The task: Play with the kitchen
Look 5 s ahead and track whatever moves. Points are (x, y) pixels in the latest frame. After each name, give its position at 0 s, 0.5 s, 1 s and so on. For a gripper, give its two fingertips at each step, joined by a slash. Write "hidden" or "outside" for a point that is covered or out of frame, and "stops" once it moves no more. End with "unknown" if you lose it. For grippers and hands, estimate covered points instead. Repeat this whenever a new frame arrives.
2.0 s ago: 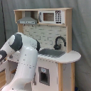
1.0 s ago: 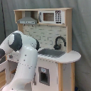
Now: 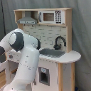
robot gripper: outside (1, 70)/(0, 76) (2, 68)/(0, 75) (4, 65)/(1, 73) (6, 61)/(4, 69) (3, 55)/(1, 63) (3, 48)/(0, 56) (6, 43)/(2, 51) (11, 40)/(5, 48) (14, 38)/(9, 44) (16, 39)/(12, 43)

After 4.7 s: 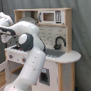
robot gripper: (15, 38)/(10, 43) (17, 39)/(13, 44) (19, 41)/(16, 44) (22, 42)/(18, 46) (22, 43)/(19, 46) (22, 44)/(19, 46) (22, 44)/(20, 46) (22, 45)/(20, 47) (22, 48)/(21, 49) (21, 45)/(21, 46) (21, 43)/(20, 44)

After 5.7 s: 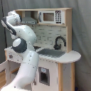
small steel pot: hidden hidden (18, 37) (16, 36) (17, 36) (19, 36) (21, 37) (23, 37) (25, 38) (26, 38) (29, 40)
robot gripper: (20, 41)/(19, 42) (17, 41)/(17, 41) (15, 40)/(14, 41) (13, 39)/(13, 39) (14, 38)/(13, 39) (16, 38)/(15, 39) (18, 39)/(17, 39) (20, 40)/(19, 40) (22, 40)/(21, 41) (24, 41)/(23, 42) (26, 43)/(25, 43)

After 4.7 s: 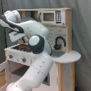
small steel pot: (27, 39) (30, 40) (33, 41) (36, 42) (40, 43) (43, 44) (44, 45) (46, 47) (47, 49) (48, 51) (49, 52)
robot gripper: (24, 42)/(24, 43) (27, 43)/(26, 44) (29, 44)/(28, 45) (32, 45)/(32, 46) (36, 46)/(35, 46) (40, 46)/(39, 47) (41, 47)/(41, 47) (43, 48)/(42, 49) (44, 50)/(43, 51) (45, 52)/(43, 53) (43, 51)/(41, 52)

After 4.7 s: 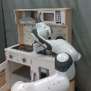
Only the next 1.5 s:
robot gripper: (45, 52)/(44, 53) (43, 50)/(40, 52) (40, 49)/(37, 50) (38, 47)/(35, 49)

